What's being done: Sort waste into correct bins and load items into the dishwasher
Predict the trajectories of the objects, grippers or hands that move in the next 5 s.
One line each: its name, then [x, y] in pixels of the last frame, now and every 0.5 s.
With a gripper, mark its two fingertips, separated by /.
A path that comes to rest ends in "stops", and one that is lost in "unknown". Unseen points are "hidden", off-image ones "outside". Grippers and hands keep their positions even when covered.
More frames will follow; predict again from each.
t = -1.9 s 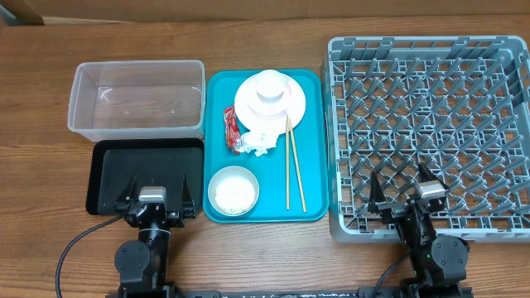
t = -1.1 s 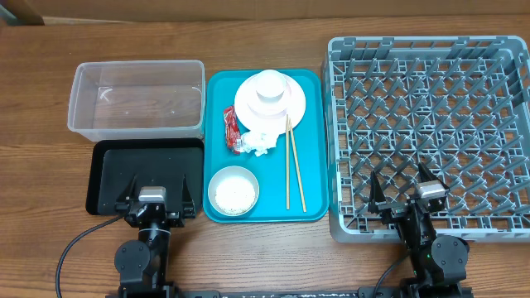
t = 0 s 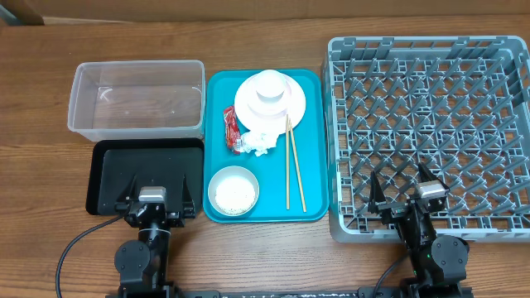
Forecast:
robot's left gripper: [138, 175]/[184, 175] [138, 175]/[184, 175] [138, 175]/[184, 175] [138, 175]/[184, 175] [138, 175]/[184, 175] [145, 171]/[191, 175] [173, 168]/[217, 191] [201, 148]/[232, 172] [233, 154]/[238, 153] [230, 142]/[251, 144] [238, 137]/[255, 139]

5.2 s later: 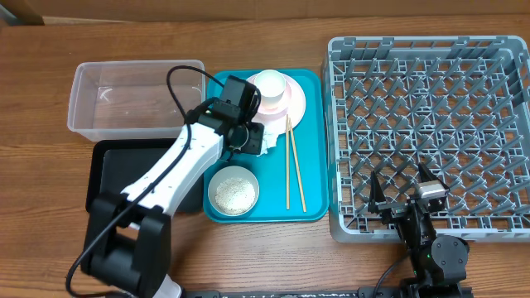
crumpled white napkin: [258, 142] [258, 142] [261, 140] [265, 139] [267, 134] hidden hidden hidden hidden hidden [172, 103]
robot's left gripper: [241, 138]/[260, 141] [248, 145]/[265, 148] [256, 147]/[271, 151] [255, 152]/[263, 154] [258, 151]/[258, 151] [246, 146]/[264, 150] [239, 137]/[263, 143] [239, 147]/[261, 153] [247, 150]/[256, 153] [248, 121]/[248, 121] [175, 109]/[175, 109]

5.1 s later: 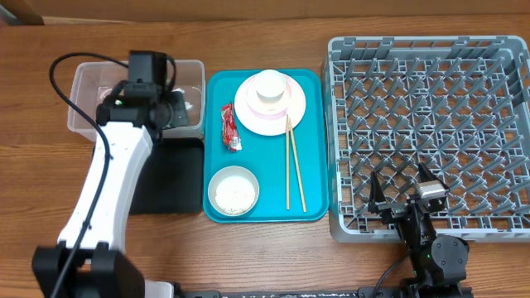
crumpled white napkin: [172, 103] hidden hidden hidden hidden [168, 117] stops
red wrapper: [230, 127] [230, 127] [230, 127] [230, 127] hidden hidden hidden [230, 127] [232, 97] hidden hidden
robot's left gripper: [167, 113]/[167, 113] [146, 121]/[171, 114] [178, 134]/[178, 134] [222, 158]/[228, 157] [214, 145]/[230, 141] [217, 143]/[231, 140] [219, 142]/[231, 139] [224, 145]/[228, 144] [228, 129]/[228, 129] [182, 114]/[182, 114] [150, 136]/[187, 117]

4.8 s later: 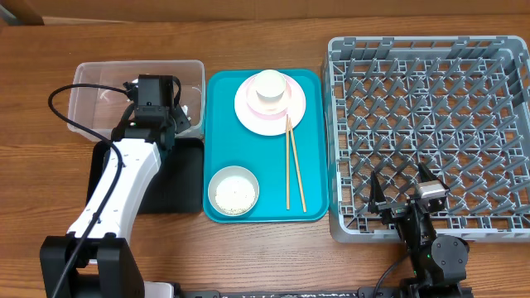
robot's left gripper: [153, 124]/[175, 112] [182, 148]/[219, 132] [219, 185]/[257, 175] [235, 196]/[277, 193] [234, 194]/[278, 195] [255, 200]/[255, 200] [277, 196]/[277, 196] [264, 196]/[265, 196] [255, 190]/[268, 191] [257, 190]/[269, 191] [250, 185]/[260, 186]

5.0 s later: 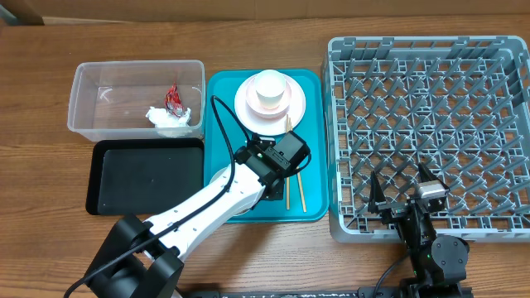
white bowl: [234, 191] [234, 191] [234, 191] [234, 191] [234, 191] [234, 191] [232, 189] [225, 180] [179, 177] [156, 166] [155, 165]
white rice: [234, 195] [234, 195] [234, 195] hidden hidden hidden hidden [225, 185] [177, 182] [153, 174] [151, 184]
robot's left gripper: [250, 185]/[260, 186] [253, 186]/[262, 187] [256, 191]/[262, 191] [256, 192]/[262, 193] [252, 199]/[258, 200] [258, 195]/[258, 195] [257, 199]/[257, 199] [250, 181]/[250, 181] [199, 169]/[199, 169] [168, 156]/[168, 156] [152, 163]/[152, 163]

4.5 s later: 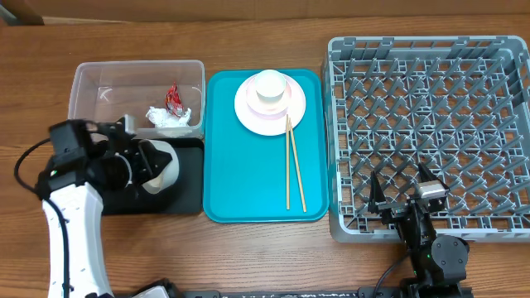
white bowl: [156, 166] [155, 165] [154, 164] [156, 162] [158, 161] [158, 161] [157, 161] [151, 162] [158, 164] [169, 165] [179, 167]
white rice: [153, 174] [151, 184] [149, 194] stops
robot's left gripper: [168, 156]/[168, 156] [152, 163]/[152, 163] [153, 158]/[153, 158] [155, 157]/[155, 157] [156, 157]/[156, 157] [156, 158]/[156, 158] [157, 159]/[157, 159] [147, 159]/[147, 159] [143, 161]/[143, 161] [150, 168]/[150, 168] [176, 159]/[176, 159]

